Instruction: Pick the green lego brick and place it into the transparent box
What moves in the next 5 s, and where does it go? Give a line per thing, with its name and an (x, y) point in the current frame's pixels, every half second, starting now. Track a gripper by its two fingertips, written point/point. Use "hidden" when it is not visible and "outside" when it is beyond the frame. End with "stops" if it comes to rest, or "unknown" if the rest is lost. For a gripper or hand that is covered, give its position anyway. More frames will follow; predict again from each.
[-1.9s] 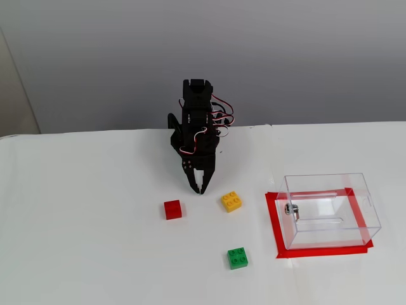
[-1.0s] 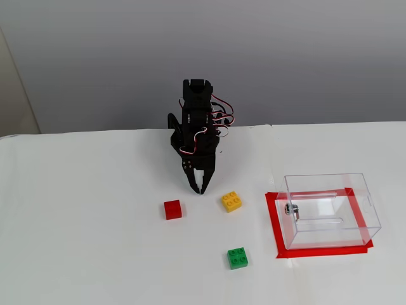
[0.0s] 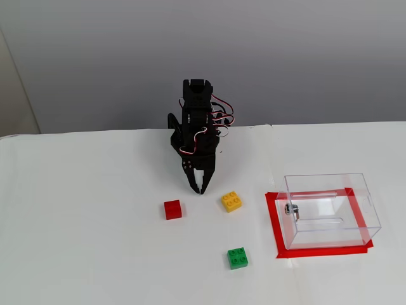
black robot gripper: (198, 193)/(202, 193) (198, 192)/(202, 193) (199, 192)/(203, 193) (203, 195)/(207, 196) (210, 204)/(215, 204) (223, 221)/(228, 221) (240, 235)/(245, 234) (240, 247)/(251, 244) (219, 255)/(251, 246) (218, 260)/(250, 251) (219, 266)/(251, 256)

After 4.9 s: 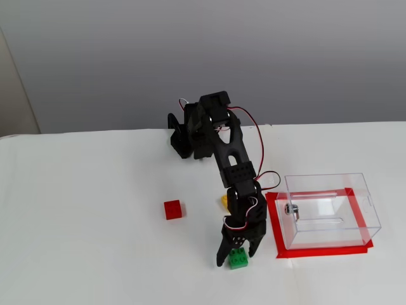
green lego brick: (237, 258) (237, 258) (240, 258) (245, 249) (246, 220) (251, 202) (289, 182) (305, 185) (322, 187) (336, 189) (313, 208)
black robot gripper: (219, 266)/(251, 256) (218, 266)/(249, 257) (229, 263)/(249, 257) (234, 255)/(253, 247) (235, 227)/(253, 218) (239, 211)/(257, 199) (280, 193)/(291, 179) (298, 196)/(307, 181) (316, 198)/(323, 183) (331, 200)/(336, 185) (330, 204)/(336, 185)

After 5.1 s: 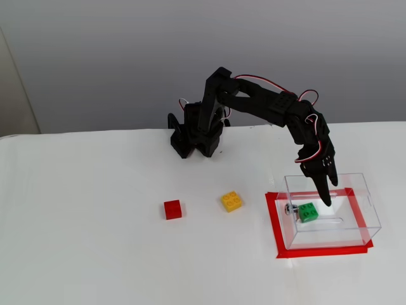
black robot gripper: (329, 205)/(336, 185) (318, 193)/(324, 179) (275, 179)/(280, 174) (232, 172)/(237, 172) (210, 171)/(214, 172) (205, 183)/(210, 183) (203, 196)/(208, 197) (203, 200)/(207, 200) (202, 195)/(206, 196) stops

